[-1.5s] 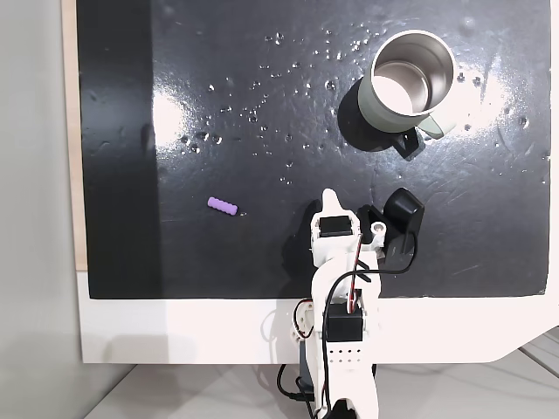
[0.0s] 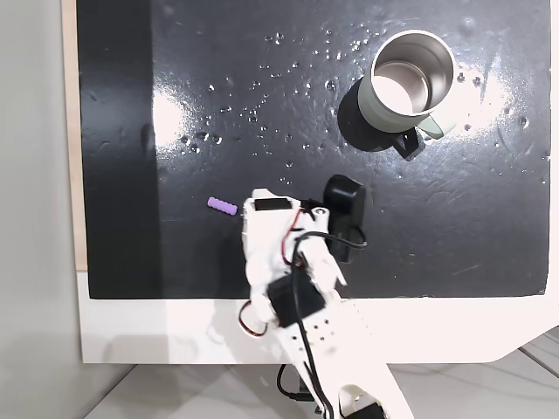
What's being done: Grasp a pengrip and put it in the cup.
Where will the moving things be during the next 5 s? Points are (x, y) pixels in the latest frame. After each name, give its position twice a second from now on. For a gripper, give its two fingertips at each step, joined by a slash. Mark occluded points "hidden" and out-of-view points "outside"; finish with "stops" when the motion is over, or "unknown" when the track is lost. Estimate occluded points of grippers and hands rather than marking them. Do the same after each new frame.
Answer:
gripper: (258, 203)/(258, 196) (222, 206)/(226, 185) (228, 211)/(232, 190) (224, 213)/(228, 190) (224, 211)/(227, 194) (220, 208)/(220, 206) (222, 202)/(222, 201) (305, 159)/(305, 158) (395, 110)/(395, 109) (399, 78)/(399, 76) (394, 84)/(404, 38)

